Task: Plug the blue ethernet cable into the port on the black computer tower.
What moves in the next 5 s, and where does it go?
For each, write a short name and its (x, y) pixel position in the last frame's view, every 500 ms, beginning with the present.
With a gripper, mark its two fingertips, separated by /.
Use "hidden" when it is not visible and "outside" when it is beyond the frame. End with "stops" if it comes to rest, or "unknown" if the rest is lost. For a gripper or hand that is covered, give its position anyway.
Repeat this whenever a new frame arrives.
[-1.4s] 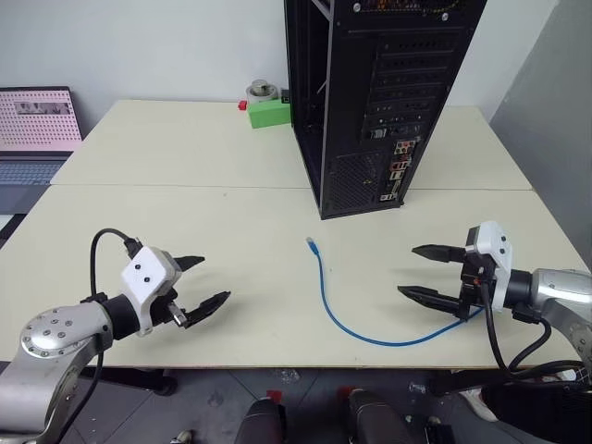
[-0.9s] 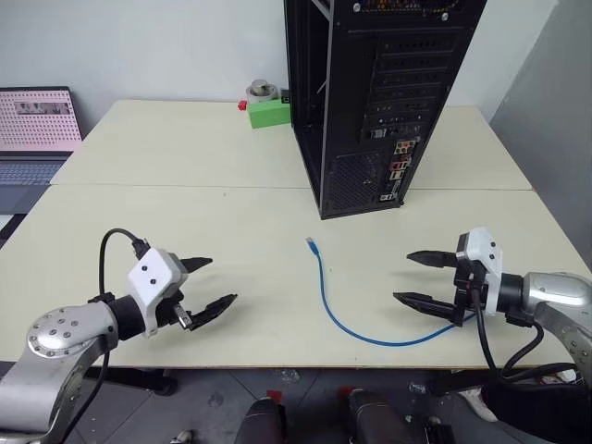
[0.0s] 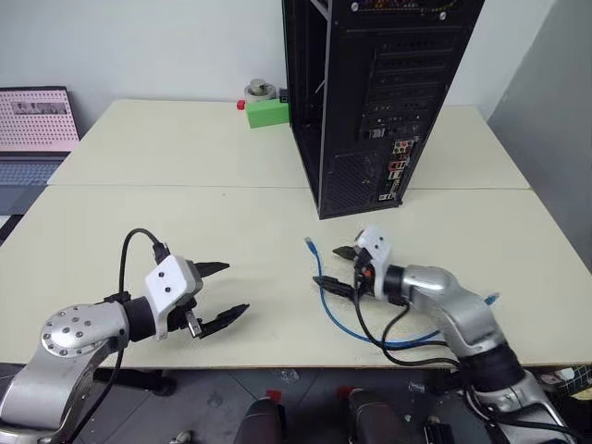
blue ethernet cable: (387, 313) (386, 313) (414, 308) (429, 305) (431, 302) (423, 300) (415, 302) (413, 303) (413, 304) (416, 302) (419, 299)
left gripper: (230, 265)/(250, 304) (235, 262)/(254, 302) (242, 260)/(260, 300) (249, 264)/(266, 304) (258, 265)/(274, 306) (267, 264)/(280, 306) (290, 263)/(297, 305) (299, 269)/(301, 290) (303, 275)/(303, 285) (308, 271)/(307, 280) (314, 264)/(311, 273)
right gripper: (332, 251)/(312, 277) (319, 262)/(305, 279) (334, 276)/(330, 282) (342, 273)/(337, 289) (334, 268)/(328, 284) (322, 268)/(319, 276) (312, 273)/(311, 281) (310, 275)/(309, 284) (311, 275)/(310, 285) (314, 269)/(311, 284) (316, 261)/(310, 281)

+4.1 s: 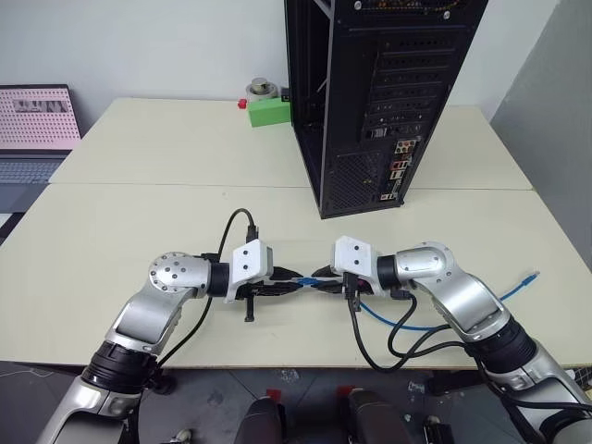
blue ethernet cable: (413, 304) (416, 301) (419, 299) (420, 295) (417, 295) (420, 292) (450, 272) (459, 268) stops
left gripper: (303, 277)/(303, 285) (309, 269)/(308, 279) (315, 262)/(312, 272) (317, 255)/(314, 266) (315, 253)/(312, 264) (297, 235)/(302, 267) (312, 201)/(334, 238) (332, 183)/(359, 217) (343, 185)/(367, 221) stops
right gripper: (312, 275)/(311, 286) (314, 267)/(310, 283) (317, 260)/(310, 280) (318, 256)/(313, 270) (320, 256)/(315, 265) (330, 244)/(327, 251) (385, 190)/(380, 195) (398, 178)/(392, 181) (403, 173)/(397, 176) (405, 169)/(399, 173) (405, 167)/(399, 171)

